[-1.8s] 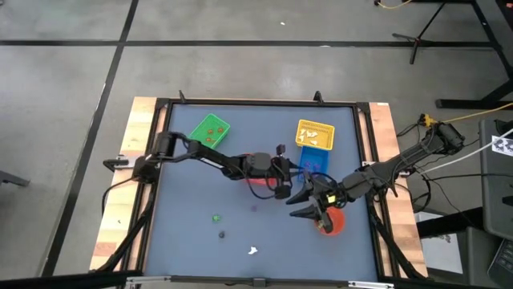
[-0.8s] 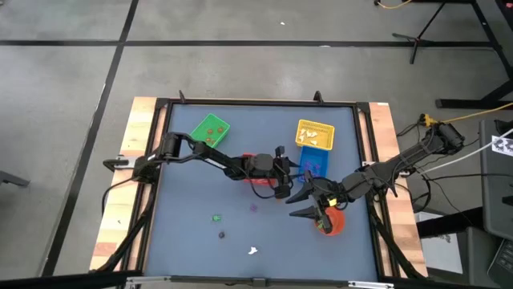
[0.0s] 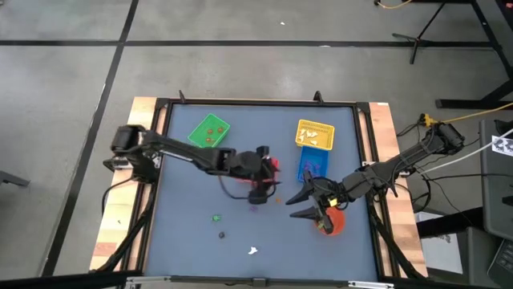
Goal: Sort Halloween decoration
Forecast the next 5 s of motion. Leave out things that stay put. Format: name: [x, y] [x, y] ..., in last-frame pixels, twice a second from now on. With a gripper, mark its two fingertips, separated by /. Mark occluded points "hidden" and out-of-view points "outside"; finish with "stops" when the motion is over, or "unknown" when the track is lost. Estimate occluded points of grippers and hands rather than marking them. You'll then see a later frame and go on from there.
small orange pumpkin: [278, 200] [278, 200] [278, 200] [278, 200] [278, 200] [278, 200] [277, 200] [277, 201] [272, 206] [260, 214] [252, 210]
robot's left gripper: [283, 172]/[283, 182] [244, 192]/[242, 203] [219, 189]/[221, 199] [219, 190]/[220, 199] [219, 190]/[220, 199] [219, 190]/[220, 199] [219, 190]/[220, 199] [219, 190]/[220, 199] [219, 190]/[220, 200] [225, 194]/[225, 204] [232, 199]/[230, 210]
robot's right gripper: [290, 216]/[287, 205] [282, 208]/[281, 197] [270, 205]/[271, 196] [274, 205]/[276, 196] [277, 202]/[280, 194] [276, 203]/[279, 194] [276, 203]/[279, 195] [277, 201]/[278, 197] [272, 205]/[273, 201] [258, 217]/[259, 212] [251, 212]/[252, 209]

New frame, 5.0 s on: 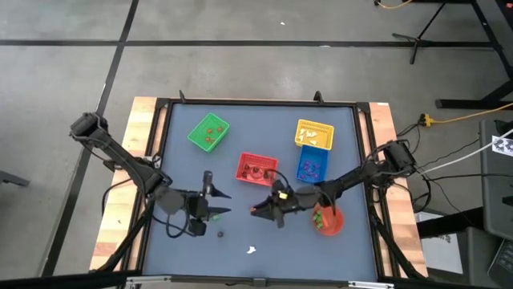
small orange pumpkin: [252, 210] [248, 205] [245, 201] [244, 200] [243, 199] [243, 199] [243, 199] hidden hidden hidden hidden
robot's left gripper: [232, 199]/[230, 210] [246, 199]/[244, 209] [247, 198]/[245, 208] [248, 196]/[247, 204] [248, 197]/[247, 200] [248, 197]/[247, 200] [248, 197]/[247, 200] [244, 189]/[244, 192] [218, 153]/[218, 156] [199, 139]/[200, 141] [202, 133]/[204, 135]
robot's right gripper: [251, 212]/[252, 209] [247, 208]/[247, 205] [244, 204]/[243, 201] [243, 202]/[243, 199] [243, 201]/[243, 199] [243, 202]/[243, 199] [244, 204]/[244, 199] [248, 218]/[249, 212] stops

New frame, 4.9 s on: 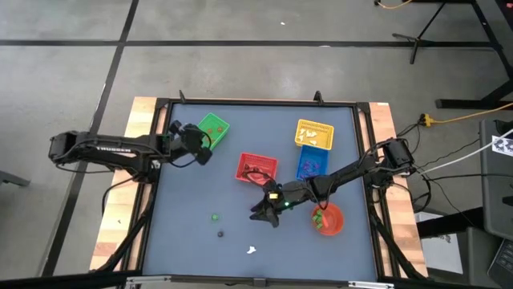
robot's right gripper: [250, 217]/[251, 210] [250, 217]/[251, 210] [253, 233]/[251, 223] [255, 255]/[251, 241] [251, 257]/[248, 243] [253, 255]/[250, 243] [250, 251]/[247, 239] [252, 252]/[249, 241] [251, 249]/[249, 242] stops

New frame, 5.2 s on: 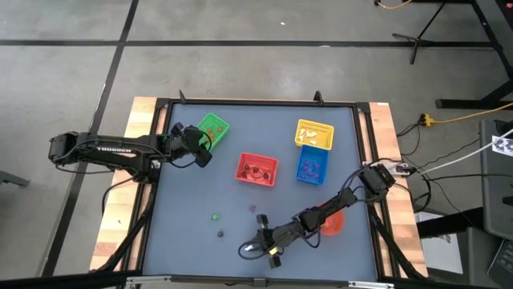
small white ghost: [248, 248] hidden hidden hidden hidden hidden hidden hidden hidden [309, 133] [309, 133]
robot's right gripper: [249, 249]/[248, 245] [248, 247]/[247, 242] [264, 198]/[264, 193] [296, 143]/[297, 140] [309, 127]/[310, 124] [309, 127]/[311, 124] [308, 129]/[312, 121] [301, 136]/[305, 128] [272, 148]/[274, 141] [259, 185]/[260, 175] [254, 210]/[254, 200]

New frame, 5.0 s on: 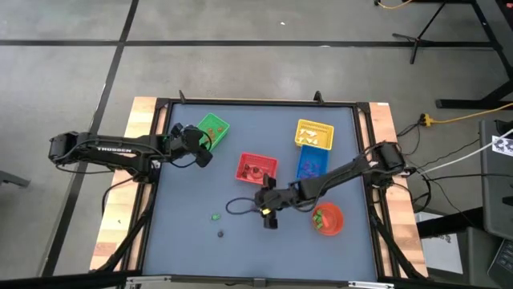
robot's right gripper: [254, 210]/[254, 200] [250, 213]/[251, 204] [251, 213]/[251, 203] [251, 209]/[251, 205] [250, 208]/[251, 206] stops

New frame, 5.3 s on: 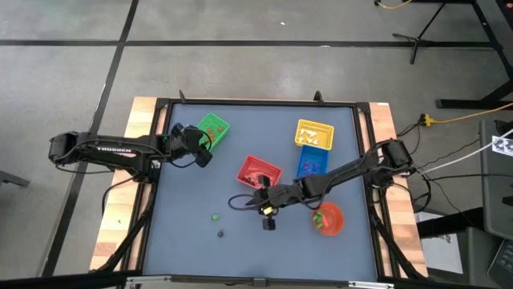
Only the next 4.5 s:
purple toy spider: [245, 204] [244, 202] [238, 201] [235, 197] [252, 188] [281, 177] [301, 170] [308, 171] stops
robot's left gripper: [202, 135]/[209, 142] [202, 135]/[209, 142] [202, 136]/[209, 143] [202, 136]/[209, 143] [202, 136]/[209, 143] [202, 136]/[209, 143] [202, 136]/[209, 143] [202, 136]/[209, 143] [209, 134]/[216, 142] [227, 171]/[226, 181]
robot's right gripper: [246, 208]/[246, 205] [246, 205]/[245, 202] [241, 201]/[241, 198] [237, 196]/[237, 193] [245, 190]/[245, 187] [286, 172]/[286, 169] [303, 174]/[303, 171] [311, 173]/[312, 171] stops

